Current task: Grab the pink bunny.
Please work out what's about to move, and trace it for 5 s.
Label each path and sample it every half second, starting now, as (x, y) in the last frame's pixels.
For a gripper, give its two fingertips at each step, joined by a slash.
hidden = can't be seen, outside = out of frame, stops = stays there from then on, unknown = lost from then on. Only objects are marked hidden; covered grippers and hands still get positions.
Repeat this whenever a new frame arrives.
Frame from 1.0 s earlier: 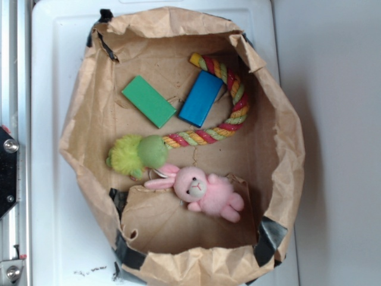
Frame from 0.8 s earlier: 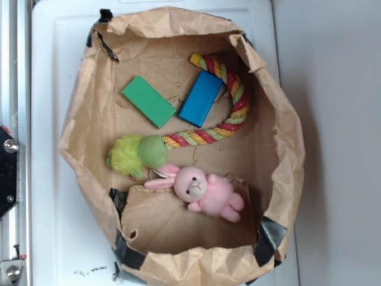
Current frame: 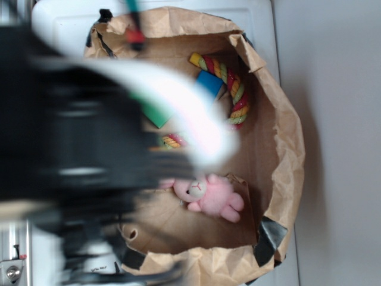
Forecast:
black robot gripper: (89, 226)/(104, 125) (156, 208)/(177, 123) (182, 206)/(206, 132) (189, 212)/(216, 143) (193, 213)/(220, 150) (187, 210)/(215, 155) (189, 210)/(220, 159) (193, 210)/(223, 161) stops

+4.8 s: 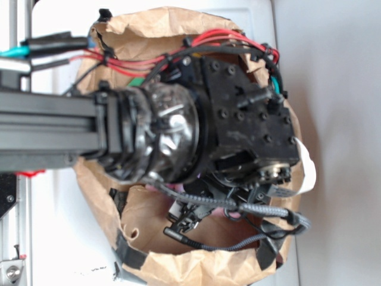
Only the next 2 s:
pink plush bunny: (201, 192) (201, 192) (199, 191) (188, 194) (163, 170)
black robot gripper: (194, 211)/(224, 162) (191, 211)/(218, 166) (193, 206)/(211, 176) (183, 208)/(197, 184) (158, 188)/(171, 158)

